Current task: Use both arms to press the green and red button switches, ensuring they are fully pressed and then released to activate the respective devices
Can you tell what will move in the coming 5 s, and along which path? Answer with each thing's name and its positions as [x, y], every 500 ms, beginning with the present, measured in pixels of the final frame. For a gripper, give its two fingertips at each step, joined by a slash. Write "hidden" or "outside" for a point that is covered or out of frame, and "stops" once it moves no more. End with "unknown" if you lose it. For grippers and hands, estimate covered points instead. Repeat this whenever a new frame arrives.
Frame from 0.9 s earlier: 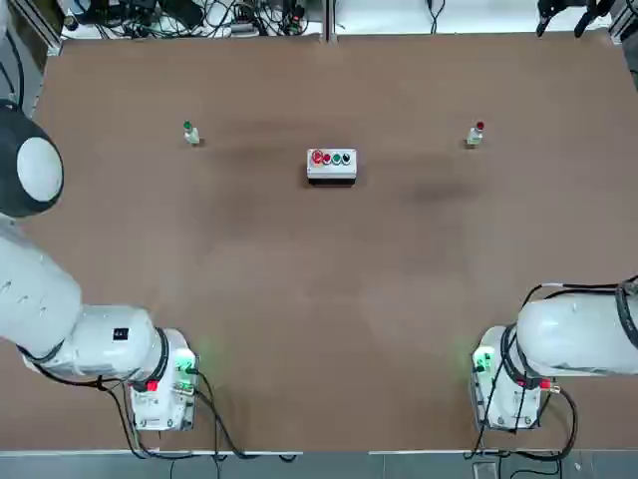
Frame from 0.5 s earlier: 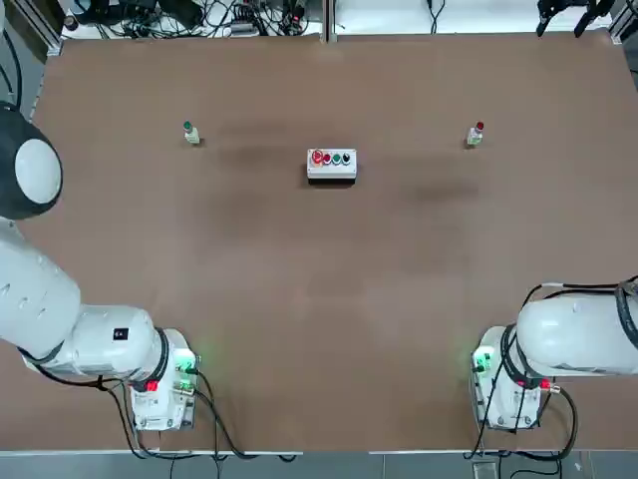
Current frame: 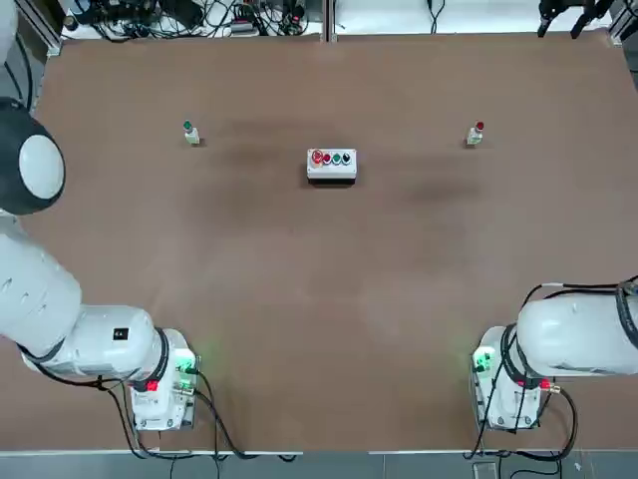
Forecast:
left gripper: [108, 14]/[147, 14] [130, 47]/[155, 47] [151, 80]/[163, 80] [168, 104]/[172, 104] [177, 114]/[180, 114] [184, 123]/[187, 123] [187, 128]/[190, 128] stops
right gripper: [540, 37]/[574, 38] [525, 45]/[547, 46] [509, 54]/[519, 54] [496, 68]/[499, 68] [488, 92]/[491, 92] [482, 111]/[485, 111] [482, 122]/[485, 122] [479, 127]/[482, 127] stops

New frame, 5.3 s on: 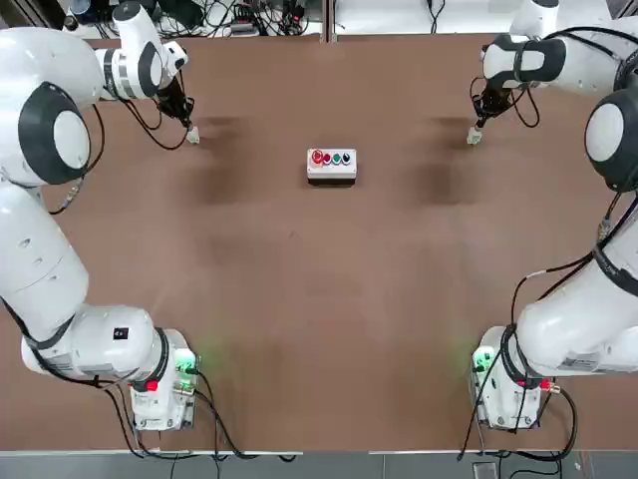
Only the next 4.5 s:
left gripper: [187, 129]/[190, 129] [187, 128]/[190, 128] [186, 128]/[190, 128] [176, 111]/[183, 111] [159, 84]/[171, 84] [131, 42]/[162, 42] [108, 18]/[148, 18] outside outside outside
right gripper: [477, 128]/[480, 129] [477, 128]/[480, 129] [477, 128]/[480, 129] [478, 127]/[481, 128] [480, 126]/[482, 126] [488, 105]/[492, 105] [490, 73]/[508, 73] [499, 42]/[531, 44] [523, 23]/[559, 24] [540, 14]/[580, 15]

